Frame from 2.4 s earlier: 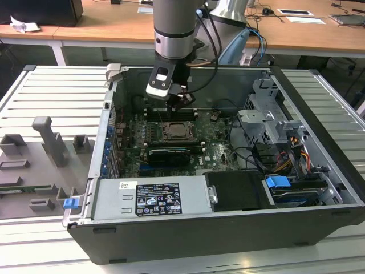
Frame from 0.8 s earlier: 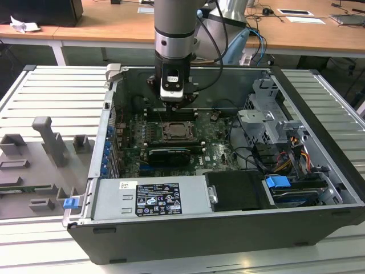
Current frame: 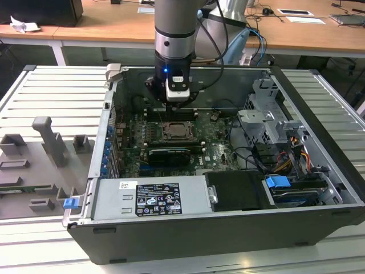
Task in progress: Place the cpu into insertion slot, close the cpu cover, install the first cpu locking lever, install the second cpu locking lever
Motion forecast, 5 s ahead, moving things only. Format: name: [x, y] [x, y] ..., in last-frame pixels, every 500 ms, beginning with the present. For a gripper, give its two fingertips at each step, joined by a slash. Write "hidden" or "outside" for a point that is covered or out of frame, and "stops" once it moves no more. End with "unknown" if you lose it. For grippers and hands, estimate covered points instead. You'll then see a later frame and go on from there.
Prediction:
gripper: [170, 118]/[170, 118] [169, 118]/[169, 118] [170, 118]/[170, 118] [172, 115]/[172, 115] [172, 115]/[171, 115] [170, 116]/[170, 116] [161, 116]/[161, 116] [154, 116]/[153, 116] [151, 116]/[151, 116] [151, 114]/[150, 114] [151, 112]/[150, 112]

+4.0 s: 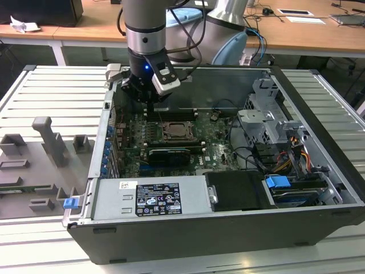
first metal CPU locking lever: [160, 116] [160, 116] [161, 116] [161, 116] [162, 116] [166, 116] [170, 117] [175, 117] stops
gripper: [151, 116]/[151, 116] [151, 114]/[150, 114] [151, 112]/[150, 112] [152, 112]/[152, 112] [157, 112]/[156, 112] [161, 112]/[161, 112] [165, 112]/[165, 112] [166, 112]/[166, 112] [168, 112]/[168, 112] stops

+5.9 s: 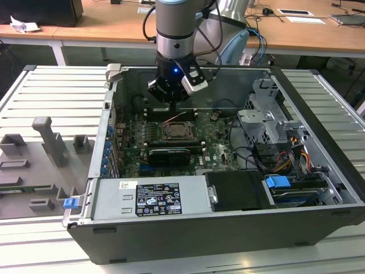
gripper: [173, 114]/[173, 114] [174, 115]/[174, 115] [176, 117]/[176, 117] [177, 117]/[177, 117] [181, 118]/[180, 118] [182, 120]/[181, 120] stops

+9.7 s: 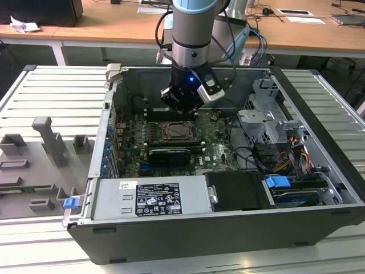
gripper: [185, 122]/[184, 122] [186, 130]/[186, 130] [187, 137]/[187, 137] [182, 137]/[181, 137] [175, 138]/[175, 138] [173, 140]/[172, 140] [169, 141]/[169, 141] [166, 141]/[165, 141] [165, 142]/[165, 142] [162, 143]/[162, 143] [162, 143]/[162, 143]

